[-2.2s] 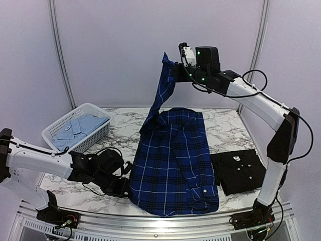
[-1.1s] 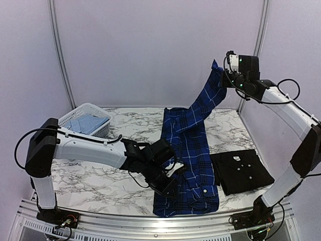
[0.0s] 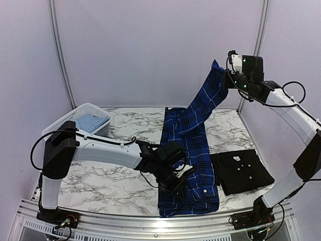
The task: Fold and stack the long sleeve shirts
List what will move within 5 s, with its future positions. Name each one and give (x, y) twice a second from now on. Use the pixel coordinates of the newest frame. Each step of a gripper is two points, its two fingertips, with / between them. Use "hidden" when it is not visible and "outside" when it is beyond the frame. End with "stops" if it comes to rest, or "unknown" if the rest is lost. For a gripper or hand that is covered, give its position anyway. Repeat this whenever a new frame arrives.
blue plaid shirt: (190, 153) (188, 161) (187, 161) (187, 157) (186, 162) (186, 166) stops
robot's left gripper: (185, 200)/(185, 200) (183, 200)/(190, 203) (172, 151)/(179, 151) (170, 121)/(173, 119) (167, 123)/(170, 121) (167, 131)/(170, 129) (165, 130)/(168, 128) (165, 125)/(168, 123) (163, 125)/(166, 123) (160, 137)/(162, 136) (160, 157)/(161, 156)
robot's right gripper: (223, 76)/(223, 76) (216, 110)/(216, 110) (211, 115)/(211, 115) (206, 89)/(206, 89) (201, 112)/(201, 112) (189, 151)/(189, 151) (185, 180)/(185, 180) (182, 189)/(182, 189) (181, 192)/(182, 192) (171, 176)/(180, 170) (176, 129)/(178, 129)

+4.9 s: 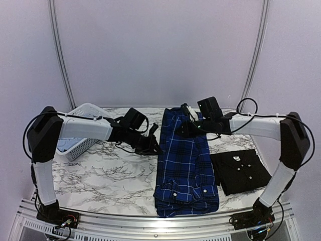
blue plaid shirt: (186, 166) (186, 166) (186, 166) (186, 166) (185, 165) (182, 163) (179, 164) (170, 166) (163, 167) (163, 165) (164, 162)
robot's left gripper: (160, 153)/(162, 153) (161, 162)/(163, 162) (162, 165)/(164, 165) (162, 167)/(163, 167) (161, 160)/(163, 160) (153, 155)/(159, 154) (152, 157)/(152, 157) (136, 158)/(139, 158) (138, 141)/(142, 140) (133, 151)/(137, 151) (128, 165)/(132, 165)
robot's right gripper: (175, 132)/(177, 133) (175, 126)/(176, 127) (173, 119)/(176, 120) (172, 118)/(176, 119) (176, 134)/(180, 135) (172, 132)/(176, 133) (167, 133)/(172, 133) (156, 131)/(162, 132) (156, 119)/(158, 119) (156, 122)/(159, 123) (157, 117)/(164, 119)

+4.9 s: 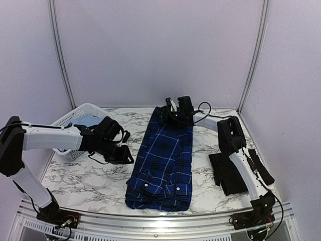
robot's left gripper: (129, 162)/(133, 162) (130, 176)/(132, 176) (130, 194)/(131, 194) (128, 203)/(130, 204) (119, 190)/(125, 190) (119, 192)/(125, 192) (121, 192)/(128, 192) (131, 196)/(135, 197) (131, 196)/(136, 197) (131, 193)/(138, 193) (135, 195)/(138, 195)
robot's right gripper: (156, 117)/(162, 120) (162, 115)/(170, 118) (164, 171)/(173, 170) (169, 201)/(179, 199) (184, 203)/(193, 203) (186, 202)/(193, 204) (185, 200)/(192, 202) (187, 198)/(193, 200) (192, 197)/(197, 200) (191, 196)/(196, 199) (190, 194)/(195, 196)

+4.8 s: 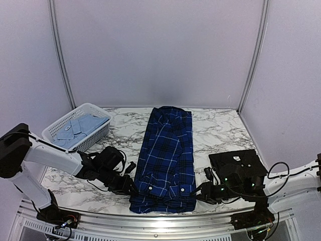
blue plaid shirt: (166, 163) (166, 163) (167, 161) (168, 146) (168, 138) (169, 135) stops
robot's left gripper: (134, 194)/(138, 194) (137, 195)/(137, 195) (144, 186)/(144, 186) (152, 152)/(152, 152) (150, 138)/(150, 138) (148, 137)/(148, 137) (146, 137)/(148, 135) (142, 129)/(151, 123) (140, 134)/(148, 130) (145, 136)/(151, 134) (147, 135)/(153, 132)
robot's right gripper: (190, 195)/(196, 197) (189, 194)/(193, 196) (188, 188)/(188, 188) (188, 160)/(188, 160) (186, 147)/(186, 147) (189, 138)/(189, 138) (191, 136)/(194, 140) (192, 130)/(200, 136) (180, 130)/(187, 132) (174, 134)/(186, 136) (188, 125)/(198, 126)

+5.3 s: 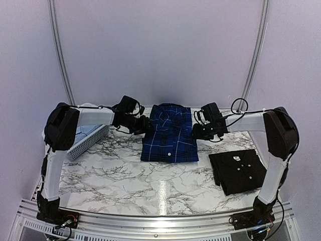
robot's left gripper: (147, 131)/(154, 128) (149, 130)/(152, 129) (149, 129)/(149, 129) (143, 130)/(150, 128) (135, 128)/(143, 126) (128, 135)/(136, 133) (127, 141)/(134, 139) (127, 147)/(134, 145) (132, 151)/(139, 149) (132, 151)/(139, 149) (133, 155)/(139, 154)
robot's right gripper: (191, 135)/(198, 135) (194, 136)/(194, 136) (198, 132)/(198, 132) (192, 128)/(201, 128) (176, 130)/(179, 130) (169, 137)/(175, 137) (163, 133)/(173, 133) (164, 129)/(174, 130) (178, 139)/(185, 139) (180, 144)/(191, 143) (191, 159)/(197, 159)

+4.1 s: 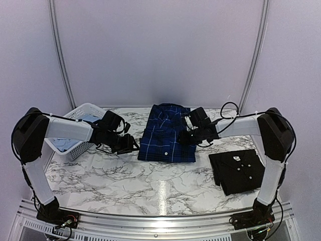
blue plaid shirt: (168, 135) (168, 135) (168, 135) (168, 136) (168, 136) (168, 136) (165, 138) (163, 140) (161, 140) (164, 132) (166, 146)
robot's left gripper: (132, 151)/(139, 149) (132, 151)/(139, 149) (134, 155)/(139, 154) (134, 157)/(140, 156) (136, 161)/(142, 161) (138, 158)/(143, 159) (141, 159)/(141, 159) (136, 164)/(136, 164) (133, 137)/(133, 137) (143, 120)/(143, 120) (144, 139)/(144, 139)
robot's right gripper: (178, 141)/(185, 141) (181, 143)/(192, 142) (192, 162)/(198, 161) (191, 165)/(197, 164) (188, 167)/(195, 166) (189, 165)/(195, 164) (192, 163)/(192, 163) (191, 166)/(191, 166) (184, 142)/(184, 142) (183, 123)/(183, 123) (190, 141)/(190, 141)

